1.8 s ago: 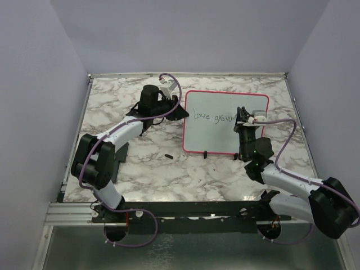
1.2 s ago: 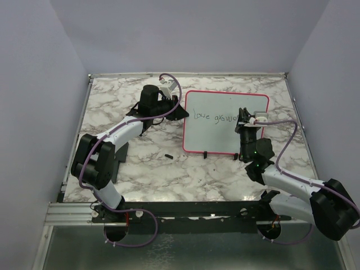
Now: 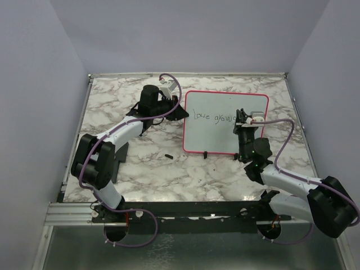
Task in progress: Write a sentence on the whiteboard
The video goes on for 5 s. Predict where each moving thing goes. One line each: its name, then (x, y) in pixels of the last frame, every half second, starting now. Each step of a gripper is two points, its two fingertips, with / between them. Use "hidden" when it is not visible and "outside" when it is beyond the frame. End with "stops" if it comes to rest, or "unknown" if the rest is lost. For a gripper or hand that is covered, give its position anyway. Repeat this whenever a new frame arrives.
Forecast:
whiteboard marker: (238, 115) (244, 115) (251, 114) (251, 113) (250, 113) (249, 113) (249, 113) (249, 113) (249, 113) (250, 112) (250, 109)
robot's right gripper: (240, 109)/(241, 109) (247, 108)/(248, 108) (253, 108)/(254, 108) (253, 107)/(254, 107) (252, 106)/(252, 106) (251, 106)/(252, 106) (251, 107)/(252, 107) (251, 107)/(251, 107) (252, 107)/(253, 107) (252, 106)/(253, 106) (252, 102)/(253, 102)

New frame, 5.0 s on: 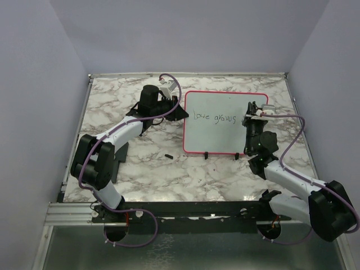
whiteboard marker: (250, 109) (250, 108) (251, 112) (252, 114) (253, 114) (255, 114) (259, 114) (255, 113) stops
robot's right gripper: (252, 102)/(253, 102) (253, 101)/(253, 101) (253, 106)/(254, 106) (254, 108)/(255, 108) (255, 108)/(256, 108) (257, 108)/(258, 108) (261, 107)/(262, 108) (258, 107)/(259, 107) (257, 106)/(258, 106) stops

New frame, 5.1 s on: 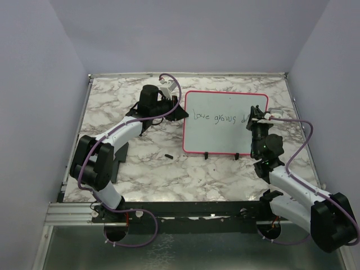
robot's right gripper: (255, 106)/(255, 106) (255, 107)/(256, 107) (255, 107)/(256, 107) (256, 109)/(257, 109) (256, 107)/(257, 107) (256, 105)/(257, 105) (258, 107)/(259, 107) (259, 108)/(260, 108) (263, 108)/(264, 108) (259, 108)/(259, 108) (260, 106)/(261, 106)

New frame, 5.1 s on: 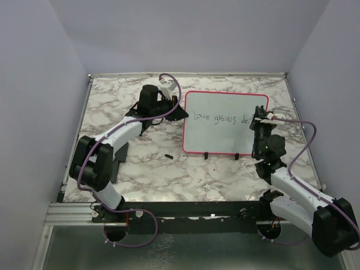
whiteboard marker: (256, 112) (256, 112) (256, 113) (257, 115) (259, 113) (257, 110) (256, 109) (255, 109) (256, 109) (260, 109) (266, 109)
robot's right gripper: (260, 106)/(260, 106) (259, 105)/(260, 105) (259, 107)/(260, 107) (259, 110)/(260, 110) (261, 108)/(262, 108) (261, 103)/(261, 103) (259, 102)/(260, 103) (258, 102)/(259, 102) (258, 102)/(259, 102) (266, 102)/(266, 102) (269, 103)/(269, 103)

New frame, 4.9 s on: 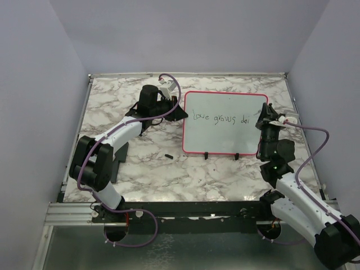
robot's right gripper: (267, 103)/(268, 103) (275, 102)/(275, 102) (268, 103)/(268, 104) (264, 103)/(264, 103) (263, 102)/(263, 102) (262, 106)/(263, 107) (262, 107)/(263, 107) (262, 103)/(263, 103) (262, 102)/(263, 102) (262, 102)/(263, 102) (261, 107)/(262, 107)

